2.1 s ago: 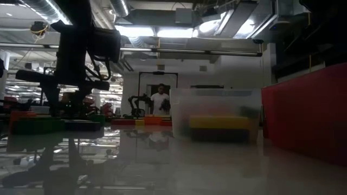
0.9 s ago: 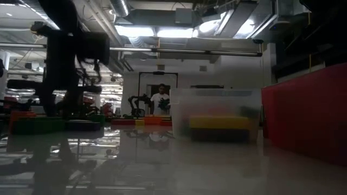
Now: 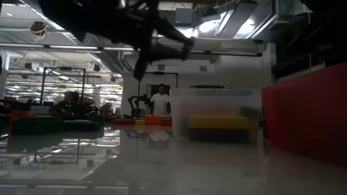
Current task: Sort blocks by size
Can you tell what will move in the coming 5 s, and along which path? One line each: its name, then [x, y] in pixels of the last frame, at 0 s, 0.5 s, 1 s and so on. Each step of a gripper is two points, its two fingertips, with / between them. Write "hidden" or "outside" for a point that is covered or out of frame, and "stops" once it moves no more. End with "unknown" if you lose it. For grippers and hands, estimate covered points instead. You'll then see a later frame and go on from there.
dark teal block: [93, 119] [93, 119] [93, 119] [93, 119] [93, 119] [93, 119] [154, 68] hidden hidden hidden hidden
robot's left gripper: [190, 54]/[193, 46] [197, 78]/[205, 64] [134, 95]/[145, 88] [87, 104]/[102, 102] [90, 117]/[104, 116] [91, 124]/[99, 124] [157, 79]/[162, 72] [194, 68]/[199, 56] [197, 85]/[205, 68] [181, 20]/outside outside
robot's right gripper: [307, 43]/[289, 51] [306, 42]/[289, 50] [307, 43]/[289, 51] [307, 43]/[289, 51] [307, 43]/[289, 51] [307, 43]/[289, 51] [307, 43]/[289, 51] [306, 43]/[289, 51] [306, 53]/[288, 59] [306, 62]/[288, 66] [306, 62]/[288, 67]

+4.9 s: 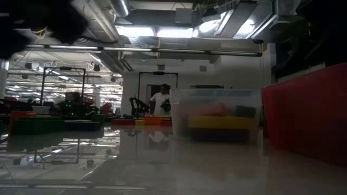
long green block: hidden hidden hidden hidden hidden hidden hidden [196, 31] [216, 78] [223, 92] [223, 93]
robot's left gripper: [0, 58]/[23, 30] outside outside outside outside outside outside [193, 29]/[197, 18] [217, 76]/[224, 67] [205, 50]/[211, 41] [184, 74]/[189, 72]
robot's right gripper: [306, 62]/[288, 67] [306, 61]/[288, 66] [305, 60]/[287, 65] [304, 58]/[286, 63] [304, 58]/[286, 63] [304, 58]/[286, 63] [304, 58]/[286, 63] [257, 32]/[253, 35] [232, 51]/[231, 54] [207, 81]/[208, 84] [195, 98]/[194, 96]

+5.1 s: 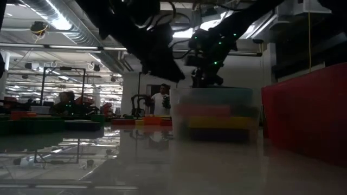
long red block: [123, 122] [123, 122] [123, 122] [123, 122] [123, 122] [123, 122] [123, 122] [123, 122] [123, 122] [123, 122] [130, 114]
robot's left gripper: [179, 81]/[184, 79] [167, 93]/[170, 93] [161, 98]/[162, 99] [160, 99]/[161, 99] [152, 89]/[154, 89] [135, 79]/[137, 78] [133, 80]/[135, 79] [133, 80]/[135, 80] [118, 102]/[121, 103] [119, 120]/[124, 122] [120, 121]/[122, 121]
robot's right gripper: [194, 98]/[192, 96] [192, 109]/[188, 106] [190, 117]/[185, 113] [191, 122]/[189, 120] [193, 103]/[190, 101] [200, 87]/[195, 86] [202, 84]/[195, 84] [201, 86]/[193, 84] [212, 93]/[206, 90] [209, 96]/[206, 95] [206, 96]/[204, 95]

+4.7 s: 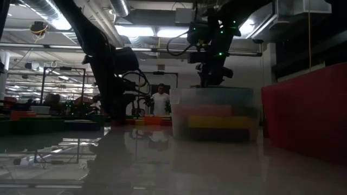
long red block: [123, 122] [134, 108] [187, 71] [204, 78] [200, 85] [199, 87] [198, 90] hidden hidden hidden hidden
robot's left gripper: [117, 124]/[122, 126] [130, 110]/[132, 108] [184, 77]/[186, 72] [197, 86]/[199, 82] [193, 90]/[196, 87] [191, 94]/[194, 91] [192, 87]/[198, 82] [191, 68]/[195, 61] [180, 67]/[183, 60] [144, 70]/[147, 65] [124, 82]/[127, 81]
robot's right gripper: [205, 96]/[203, 94] [206, 96]/[204, 95] [202, 94]/[200, 93] [197, 95]/[195, 93] [197, 100]/[195, 98] [197, 100]/[195, 98] [197, 103]/[195, 101] [204, 117]/[200, 115] [205, 126]/[200, 125] [208, 122]/[205, 121] [207, 94]/[202, 93]

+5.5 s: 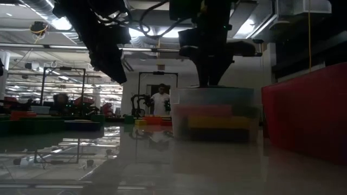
small green cube: [98, 121] [98, 121] [98, 121] [98, 121] [98, 121] [98, 121] [98, 121] [115, 109] [157, 64] hidden hidden
robot's left gripper: [123, 83]/[125, 82] [122, 84]/[124, 83] [97, 108]/[104, 107] [103, 111]/[107, 112] [104, 111]/[108, 113] [98, 115]/[99, 118] [99, 120]/[98, 124] [110, 117]/[111, 118] [163, 59]/[164, 54] [239, 29]/[242, 20] [343, 43]/outside
robot's right gripper: [211, 89]/[206, 87] [213, 89]/[204, 87] [218, 88]/[209, 85] [217, 88]/[208, 85] [217, 88]/[208, 85] [217, 88]/[208, 85] [228, 88]/[218, 86] [234, 68]/[225, 68] [230, 60]/[226, 61] [215, 64]/[215, 64] [223, 66]/[224, 69]

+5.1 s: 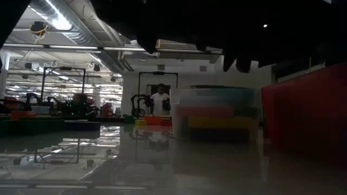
small red cube: [272, 129] [272, 129] [272, 129] [272, 129] [272, 129] [272, 129] [272, 129] [272, 129] hidden hidden [313, 29]
robot's left gripper: outside [304, 55]/[331, 41] [193, 30]/[194, 24] [160, 63]/[162, 62] [157, 68]/[160, 68] [158, 67]/[161, 67] [158, 67]/[161, 67] [158, 67]/[161, 67] [157, 68]/[160, 68] [166, 75]/[170, 75] [170, 103]/[171, 105]
robot's right gripper: [226, 67]/[227, 69] [238, 63]/[238, 68] [259, 57]/[255, 68] [264, 82]/[250, 87] [284, 107]/[262, 108] [289, 124]/[266, 123] [287, 128]/[263, 127] [288, 130]/[263, 130] [280, 117]/[265, 117] [282, 60]/[267, 66] outside/[318, 37]

